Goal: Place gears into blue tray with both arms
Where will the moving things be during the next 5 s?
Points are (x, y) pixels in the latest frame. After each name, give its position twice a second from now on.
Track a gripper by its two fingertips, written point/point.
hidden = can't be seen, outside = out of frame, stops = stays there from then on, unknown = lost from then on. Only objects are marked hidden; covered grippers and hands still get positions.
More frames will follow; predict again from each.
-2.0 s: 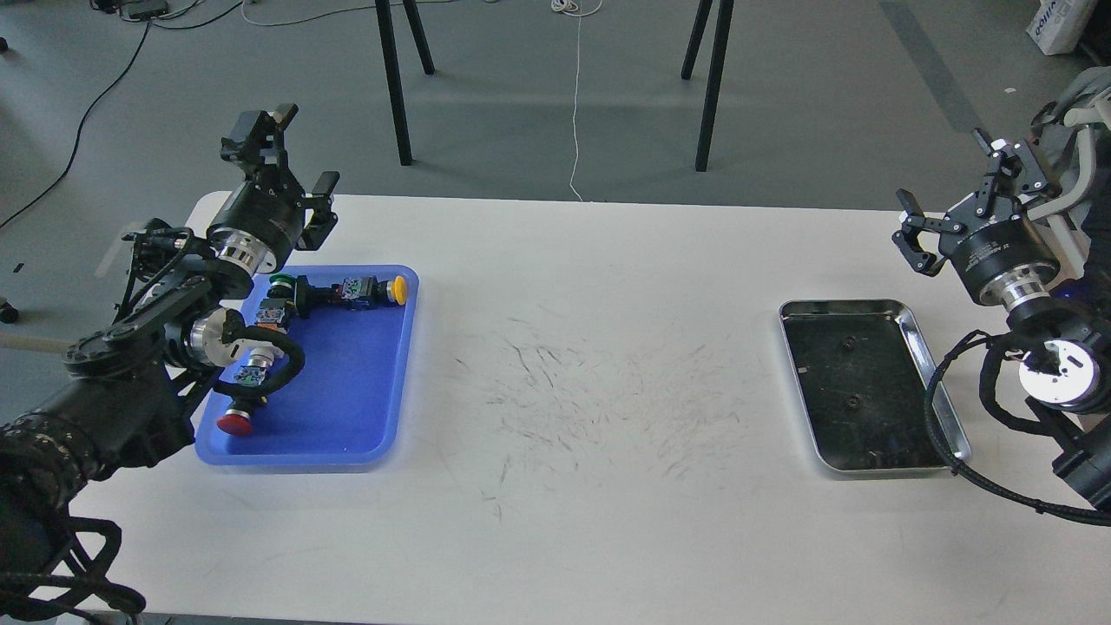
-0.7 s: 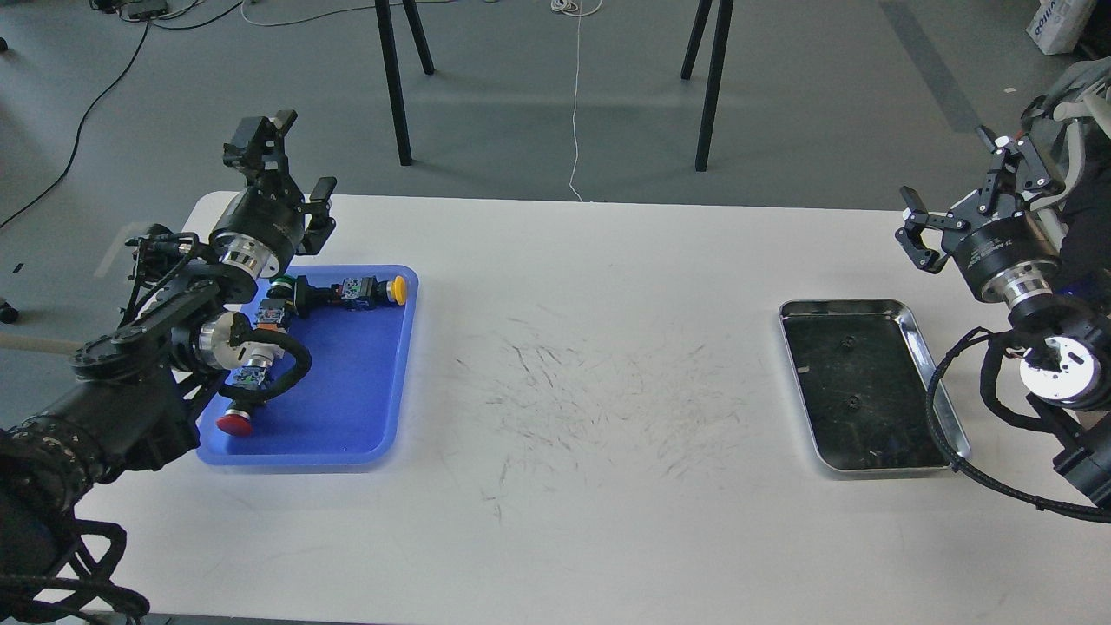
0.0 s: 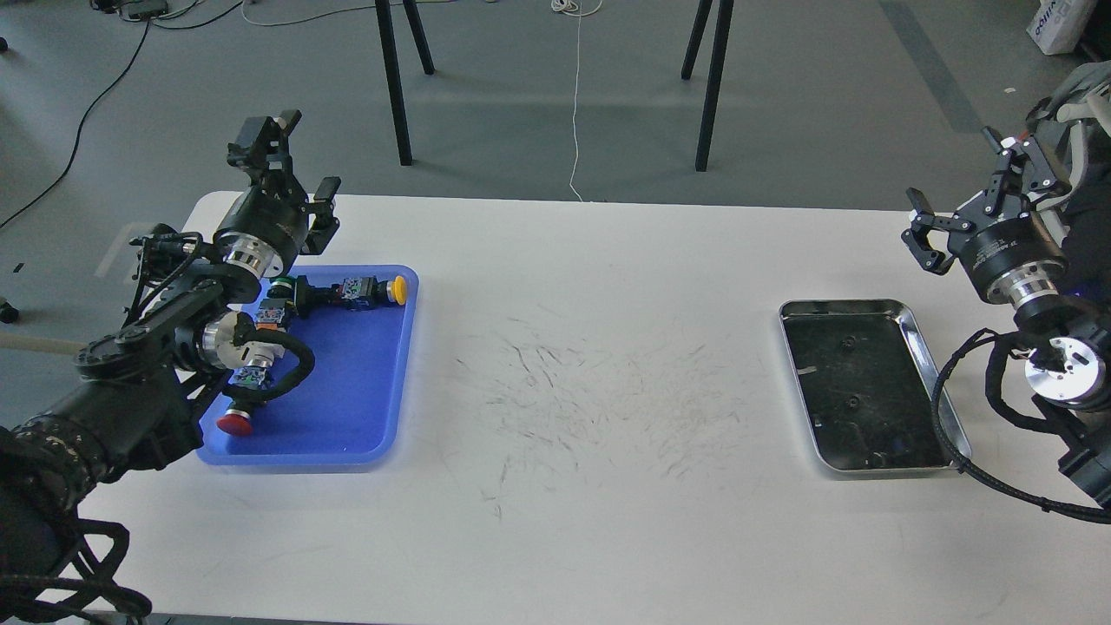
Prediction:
robot's left gripper: (292, 117)/(329, 178) (291, 118)/(327, 178) (292, 119)/(329, 179) (300, 121)/(336, 181) (300, 121)/(336, 181) (299, 136)/(333, 195) (315, 140)/(347, 198) (340, 136)/(374, 195) (365, 125)/(400, 185) stops
robot's right gripper: (984, 133)/(914, 188) (974, 145)/(906, 200) (952, 165)/(891, 221) (936, 167)/(893, 230) (876, 190)/(867, 253) (856, 230)/(872, 283) (862, 265)/(896, 307) (833, 302)/(881, 325) (831, 316)/(881, 322) (836, 333)/(875, 335) (827, 341)/(856, 343)

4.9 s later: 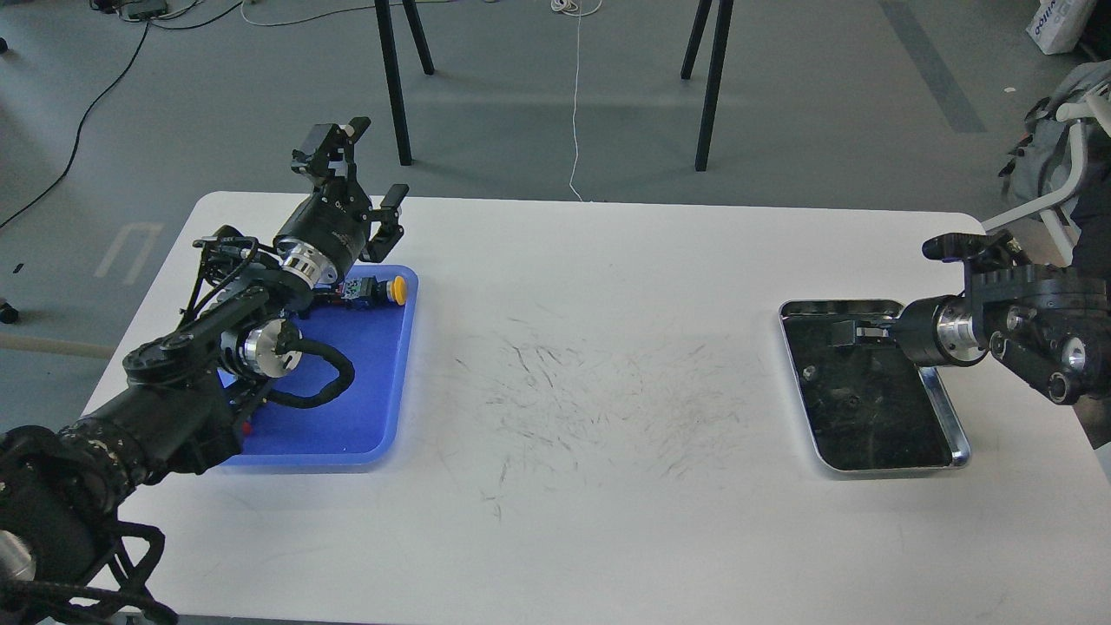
small black gear: (849, 342) (832, 340) (830, 299) (809, 276) (685, 314) (613, 340) (576, 360) (571, 369) (570, 376) stops
robot's left gripper: (362, 124)/(397, 185) (359, 124)/(394, 185) (357, 126)/(392, 187) (359, 128)/(394, 188) (358, 125)/(392, 185) (359, 120)/(394, 181) (359, 125)/(394, 185) (358, 124)/(393, 185) (359, 125)/(394, 186) (365, 120)/(400, 182) (518, 194)/(509, 245)
robot's right gripper: (828, 341)/(860, 342) (827, 344)/(838, 344) (832, 302)/(841, 303) (808, 278)/(815, 280) (676, 320)/(683, 321) (603, 345)/(610, 344) (572, 368)/(579, 367) (577, 373)/(593, 370) (574, 356)/(613, 350) (650, 184)/(697, 209) (746, 9)/(768, 70)

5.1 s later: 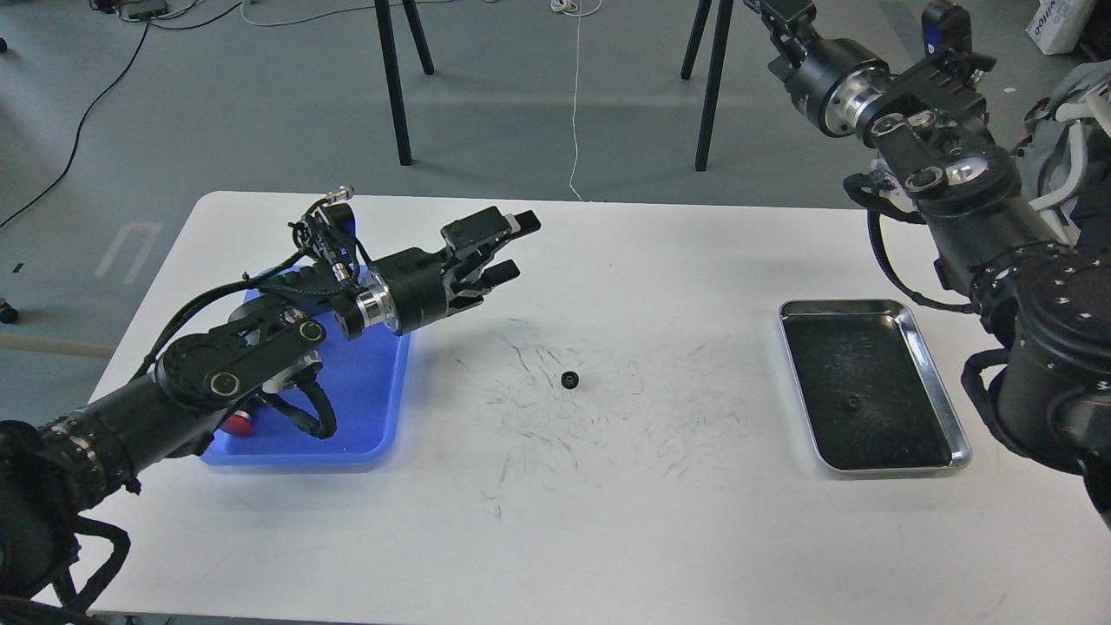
small black gear: (569, 379) (569, 379) (569, 379) (569, 379) (569, 379) (569, 379) (569, 379) (569, 377) (568, 304) (502, 258) (425, 286)
robot's left gripper: (533, 222)/(513, 263) (576, 331)/(531, 313) (585, 354)/(547, 314) (602, 382)/(569, 343) (607, 395)/(576, 355) (597, 398)/(571, 361) (585, 387)/(571, 366) (581, 381)/(573, 370) (587, 304)/(579, 292) (506, 266)/(497, 254) (436, 293)/(428, 280)
robot's right gripper: outside/(772, 60) outside/(788, 52) outside/(789, 36) stops

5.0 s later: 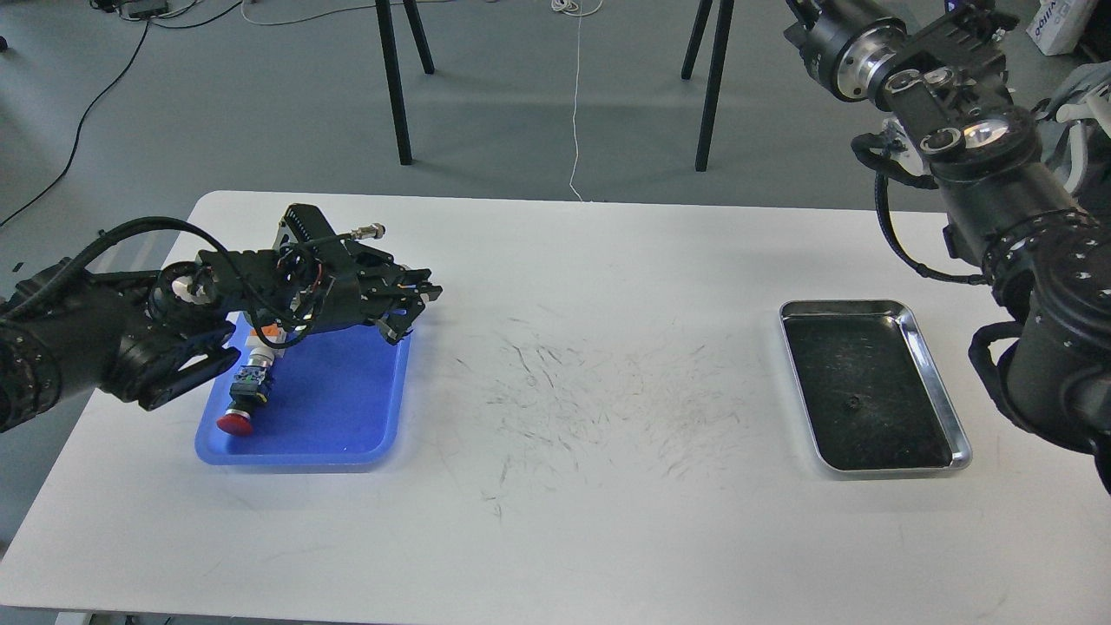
small black gear: (424, 286) (373, 318) (363, 333) (348, 344) (335, 352) (325, 358) stops
robot's left gripper: (435, 293)/(426, 281) (385, 325)/(377, 312) (374, 341)/(366, 327) (357, 352)/(350, 337) (341, 343)/(333, 326) (341, 350)/(329, 326) (349, 236)/(324, 208) (454, 94)/(417, 90) outside/(577, 1) outside/(621, 58) (559, 37)/(565, 112)
robot's right gripper: outside/(788, 28) outside/(785, 28) outside/(786, 25) outside/(785, 27) outside/(786, 26) outside/(785, 24) outside/(791, 51) (786, 14)/(807, 77) (813, 19)/(828, 85) (782, 56)/(793, 121) (715, 189)/(747, 235)

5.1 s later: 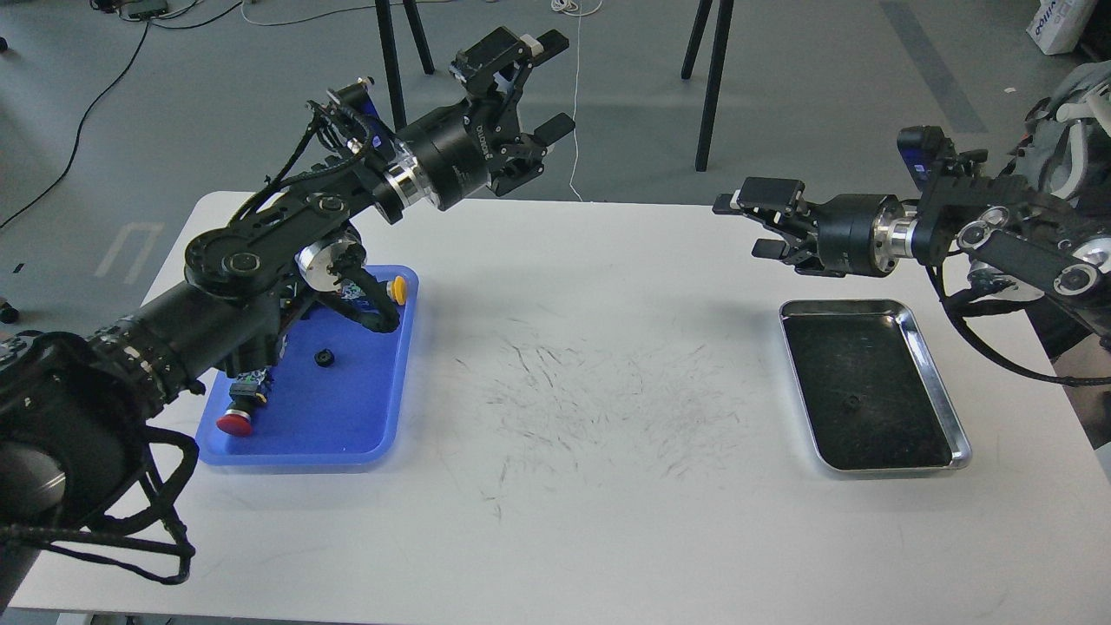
small black gear: (852, 401) (852, 401) (852, 401) (852, 401) (852, 401) (852, 401) (849, 402) (838, 404) (829, 406) (830, 395) (824, 347)
robot's left gripper: (559, 52)/(564, 125) (564, 113)/(557, 176) (544, 112)/(535, 173) (532, 107)/(524, 168) (526, 106)/(518, 167) (525, 110)/(517, 170) (524, 109)/(516, 170) (522, 109)/(513, 169) (503, 105)/(495, 166) stops
robot's right gripper: (722, 219)/(761, 255) (753, 326)/(805, 320) (828, 364)/(883, 338) (880, 363)/(940, 349) (842, 401)/(896, 384) (853, 406)/(891, 396) (851, 407)/(880, 399) (838, 406)/(868, 397) (829, 409)/(848, 404) (829, 400)/(837, 398) (833, 334)/(840, 332)

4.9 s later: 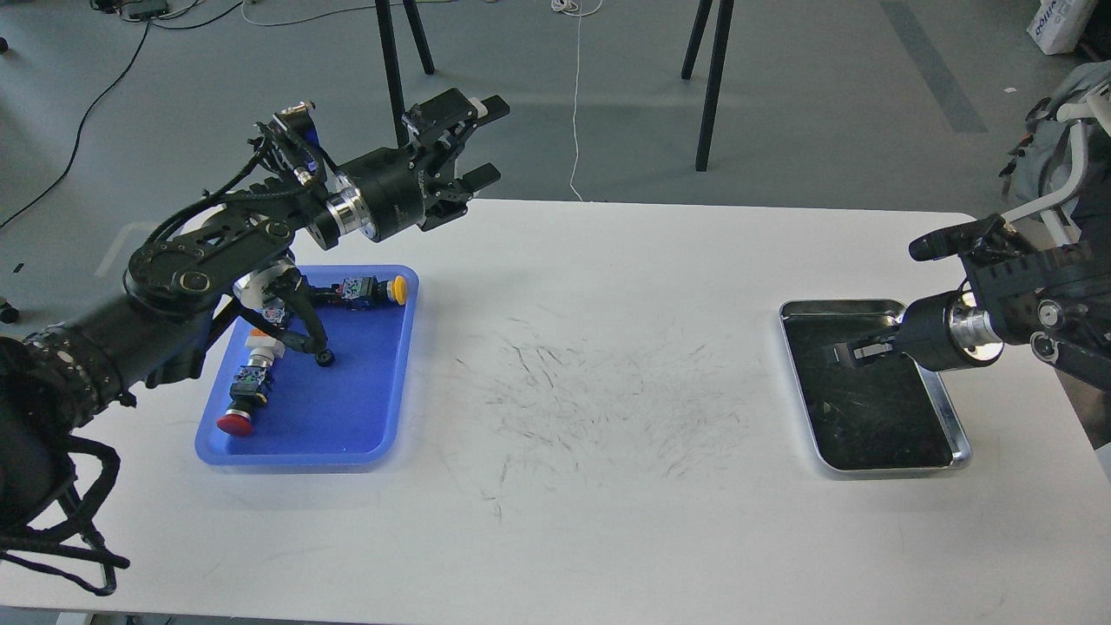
small black gear: (840, 352) (747, 323) (652, 349) (575, 380) (540, 384) (540, 384) hidden (549, 370) (549, 370) hidden hidden
robot's left gripper: (500, 106)/(492, 166) (504, 104)/(495, 164) (504, 102)/(495, 162) (503, 106)/(494, 166) (501, 105)/(492, 165) (503, 106)/(494, 165) (502, 106)/(492, 166) (555, 180)/(521, 213) (587, 293)/(543, 265) (591, 369)/(555, 320) (585, 385)/(553, 336)
robot's right gripper: (834, 346)/(841, 344) (741, 324)/(748, 322) (630, 348)/(637, 345) (578, 382)/(584, 379) (536, 392)/(543, 389) (528, 391)/(567, 376) (529, 357)/(580, 342) (585, 116)/(634, 139) outside/(717, 4) outside outside

